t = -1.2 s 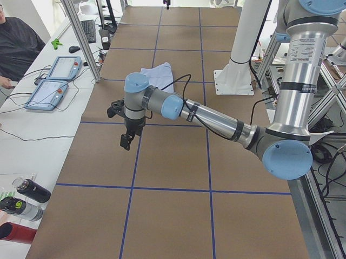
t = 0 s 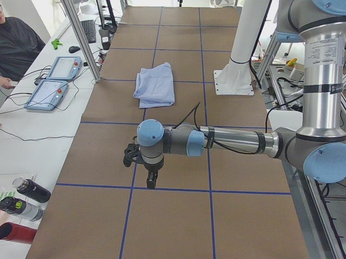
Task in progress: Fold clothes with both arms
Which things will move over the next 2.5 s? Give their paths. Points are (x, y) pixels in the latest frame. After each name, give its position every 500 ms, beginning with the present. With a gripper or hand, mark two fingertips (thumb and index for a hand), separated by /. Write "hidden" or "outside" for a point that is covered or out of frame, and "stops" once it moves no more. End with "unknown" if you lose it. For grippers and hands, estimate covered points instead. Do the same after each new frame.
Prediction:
person's hand: (13, 84)/(14, 87) (13, 84)/(14, 87) (13, 84)/(14, 87) (14, 82)/(14, 86) (16, 77)/(16, 81) (19, 71)/(17, 75)
robot's left gripper: (154, 185)/(158, 166) (154, 185)/(158, 166) (156, 186)/(160, 167) (160, 189)/(163, 170) stops

